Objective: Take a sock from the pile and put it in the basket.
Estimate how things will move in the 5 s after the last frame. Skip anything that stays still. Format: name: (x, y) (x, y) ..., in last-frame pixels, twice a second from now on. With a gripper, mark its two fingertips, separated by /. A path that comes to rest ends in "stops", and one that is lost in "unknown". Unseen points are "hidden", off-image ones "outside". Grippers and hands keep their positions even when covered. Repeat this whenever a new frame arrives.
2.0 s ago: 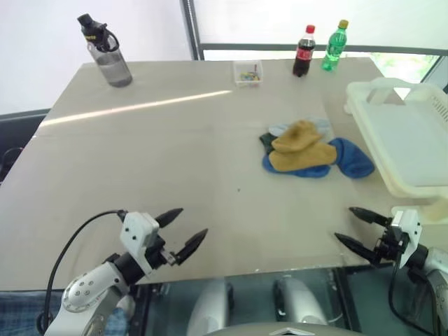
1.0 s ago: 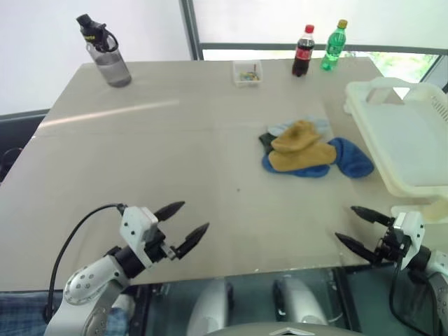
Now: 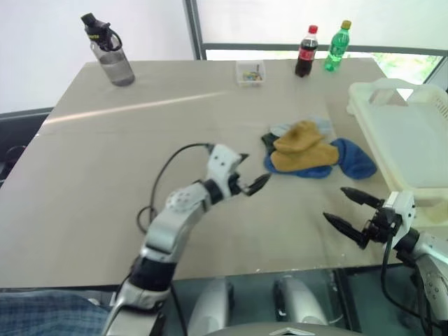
mustard yellow sock: (296, 136) (296, 136) (296, 137) (296, 138) (288, 141) (280, 145) (276, 146) stops
mustard yellow sock: (302, 156) (302, 156) (303, 156) (302, 157) (292, 162) (283, 167) (281, 169) (281, 166) (280, 165) stops
left gripper: (249, 155)/(271, 174) (280, 142)/(297, 159) (287, 144)/(302, 161) (282, 149)/(292, 159) (274, 154)/(280, 162) (265, 159)/(269, 165) (262, 158)/(268, 169) (263, 157)/(266, 163) (261, 156)/(264, 160) (251, 152)/(262, 167) (256, 157)/(260, 163)
right gripper: (340, 188)/(323, 213) (352, 168)/(326, 186) (358, 172)/(331, 188) (361, 176)/(332, 191) (361, 177)/(331, 191) stops

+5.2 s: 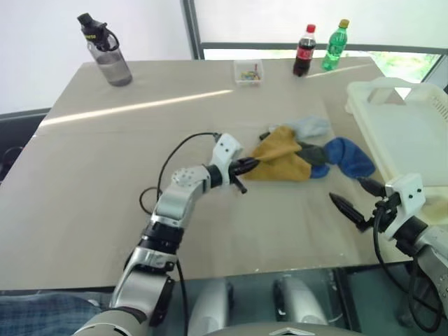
mustard yellow sock: (275, 144) (271, 148) (270, 152) (270, 153) (257, 165) (239, 176) (225, 175) (221, 165) (216, 155) (222, 147) (237, 144)
mustard yellow sock: (277, 167) (273, 171) (276, 176) (276, 176) (264, 187) (245, 197) (225, 197) (218, 187) (218, 177) (223, 171) (231, 171)
left gripper: (258, 160)/(260, 162) (252, 162)/(257, 165) (250, 163)/(265, 171) (256, 167)/(261, 171) (244, 184)/(246, 186) (222, 196)/(224, 198) (201, 186)/(202, 188) (195, 171)/(196, 173) (198, 168)/(199, 170) (220, 161)/(221, 163) (236, 151)/(244, 155)
right gripper: (357, 178)/(329, 192) (355, 178)/(327, 193) (355, 177)/(327, 192) (356, 177)/(327, 191) (356, 176)/(327, 191) (356, 176)/(327, 191) (353, 177)/(326, 192) (350, 177)/(324, 192) (349, 177)/(322, 192) (347, 177)/(320, 192) (343, 176)/(316, 191)

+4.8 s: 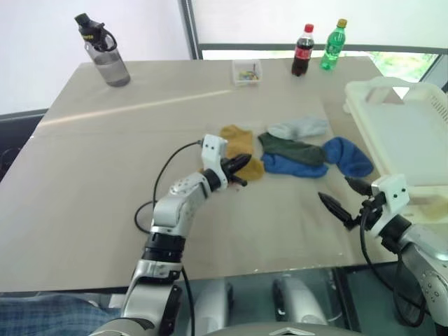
mustard yellow sock: (237, 144) (237, 146) (237, 146) (237, 146) (237, 146) (237, 146) (242, 158) (248, 170) (252, 179) (253, 180) (251, 177)
mustard yellow sock: (232, 170) (230, 173) (230, 173) (230, 173) (230, 173) (230, 173) (237, 186) (244, 199) (250, 210) stops
left gripper: (250, 155)/(251, 156) (214, 145)/(232, 153) (193, 164)/(209, 182) (176, 172)/(191, 196) (174, 176)/(188, 201) (174, 174)/(188, 199) (175, 174)/(189, 199) (176, 174)/(190, 199) (177, 171)/(191, 198) (179, 170)/(193, 196) (180, 168)/(194, 194)
right gripper: (344, 177)/(318, 192) (340, 174)/(314, 190) (295, 160)/(270, 176) (265, 165)/(258, 174) (258, 171)/(252, 176) (258, 174)/(255, 177) (269, 179)/(265, 185) (281, 183)/(275, 193) (284, 183)/(277, 193) (277, 188)/(273, 193) (270, 179)/(268, 181)

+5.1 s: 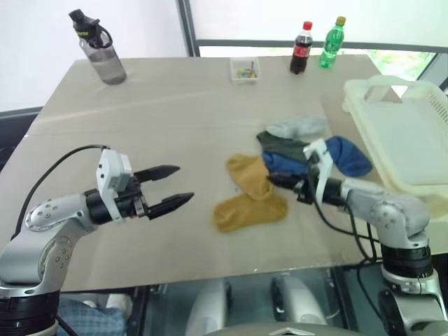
mustard yellow sock: (250, 176) (278, 156) (283, 162) (258, 173) (240, 185) (225, 195) stops
left gripper: (181, 167)/(195, 193) (183, 167)/(197, 193) (186, 168)/(199, 194) (186, 168)/(200, 193) (187, 168)/(200, 193) (186, 168)/(200, 194) (184, 168)/(197, 194) (183, 168)/(196, 195) (182, 173)/(193, 200) (178, 185)/(187, 214) (179, 180)/(190, 207)
right gripper: (268, 176)/(267, 178) (297, 145)/(295, 147) (295, 144)/(293, 147) (276, 153)/(271, 161) (277, 162)/(269, 177) (269, 171)/(262, 196) (248, 192)/(247, 212) (243, 199)/(244, 218) (242, 193)/(243, 221) (243, 196)/(244, 218) (245, 200)/(244, 203)

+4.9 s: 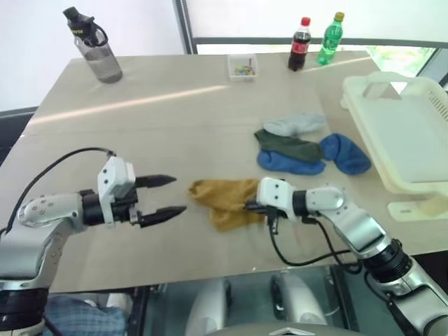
mustard yellow sock: (227, 194) (224, 188) (225, 187) (233, 183) (251, 224) (253, 213) (251, 206) (249, 203) stops
left gripper: (176, 179)/(187, 207) (192, 182)/(203, 209) (197, 190)/(202, 196) (204, 192)/(206, 195) (214, 236)/(216, 239) (223, 230)/(225, 233) (217, 223)/(219, 226) (209, 213)/(218, 223) (206, 213)/(219, 230) (201, 207)/(214, 228) (199, 206)/(210, 230)
right gripper: (245, 204)/(244, 207) (246, 183)/(244, 188) (248, 181)/(245, 185) (264, 176)/(262, 179) (286, 209)/(283, 214) (277, 192)/(275, 195) (270, 180)/(268, 183) (265, 174)/(262, 180) (283, 160)/(269, 174) (272, 168)/(260, 187) (273, 171)/(260, 192)

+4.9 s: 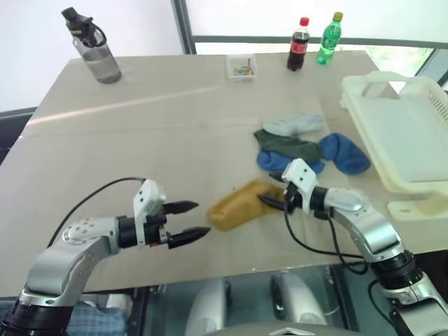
mustard yellow sock: (247, 204) (247, 204) (246, 204) (248, 203) (252, 201) (258, 205) (262, 209) (264, 209) (264, 209) (268, 206) (275, 205)
mustard yellow sock: (247, 207) (247, 207) (246, 207) (248, 206) (252, 204) (258, 207) (261, 210) (263, 211) (264, 210) (267, 208) (274, 208)
left gripper: (199, 204)/(211, 229) (198, 208)/(210, 234) (199, 205)/(211, 230) (199, 205)/(211, 231) (198, 199)/(211, 223) (205, 197)/(221, 211) (218, 196)/(230, 200) (231, 196)/(239, 197) (241, 201)/(248, 202) (254, 199)/(257, 199) (267, 197)/(270, 199)
right gripper: (269, 174)/(257, 195) (280, 164)/(269, 187) (259, 177)/(265, 205) (247, 180)/(254, 204) (263, 182)/(259, 203) (270, 179)/(264, 202) (278, 179)/(273, 206) (294, 188)/(288, 213) (293, 187)/(287, 213) stops

